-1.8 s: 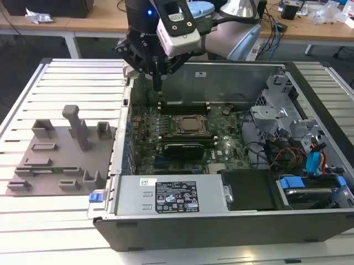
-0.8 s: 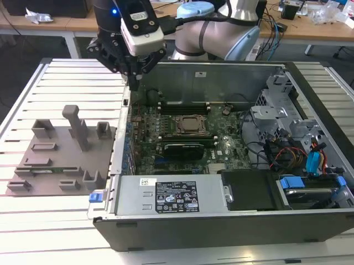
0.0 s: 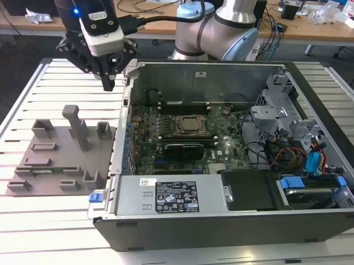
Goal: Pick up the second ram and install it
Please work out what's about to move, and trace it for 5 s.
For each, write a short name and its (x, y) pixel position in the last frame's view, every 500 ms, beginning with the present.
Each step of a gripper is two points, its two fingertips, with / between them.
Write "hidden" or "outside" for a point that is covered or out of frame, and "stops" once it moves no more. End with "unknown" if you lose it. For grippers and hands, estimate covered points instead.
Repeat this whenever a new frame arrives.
gripper: (109, 89)/(109, 89) (99, 89)/(99, 89) (86, 90)/(86, 90) (71, 90)/(71, 90) (55, 92)/(55, 92) (42, 99)/(42, 99) (36, 109)/(36, 109) (31, 122)/(31, 122) stops

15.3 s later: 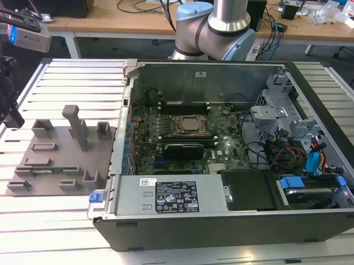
gripper: (22, 124)/(22, 124) (23, 123)/(22, 125) (25, 120)/(20, 129) (27, 124)/(23, 133) (29, 126)/(24, 135) (31, 129)/(26, 138) (32, 131)/(28, 140) (33, 133)/(29, 141) (34, 134)/(30, 143) (35, 135)/(31, 144) (36, 137)/(32, 145)

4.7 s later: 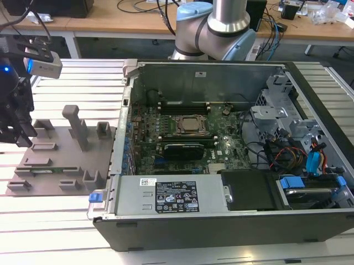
gripper: (35, 136)/(31, 144) (36, 137)/(32, 146) (38, 140)/(34, 148) (39, 141)/(35, 150) (40, 143)/(36, 151) (42, 146)/(38, 154) (44, 149)/(41, 158) (45, 151)/(42, 160) (46, 153)/(43, 161) (47, 155)/(44, 163) (49, 157)/(46, 166)

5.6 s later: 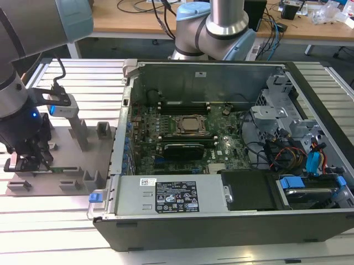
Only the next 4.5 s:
green RAM stick: (48, 170) (48, 170) (48, 170) (48, 170) (47, 170) (47, 168) (46, 167) (45, 165) (44, 163) (42, 160)
gripper: (51, 160)/(48, 168) (53, 163)/(50, 171) (48, 161)/(45, 168) (51, 165)/(49, 172) (52, 165)/(49, 173) (51, 168)/(50, 170) (51, 168)/(50, 170) (50, 167)/(50, 169) (46, 162)/(46, 163) (44, 159)/(44, 161)

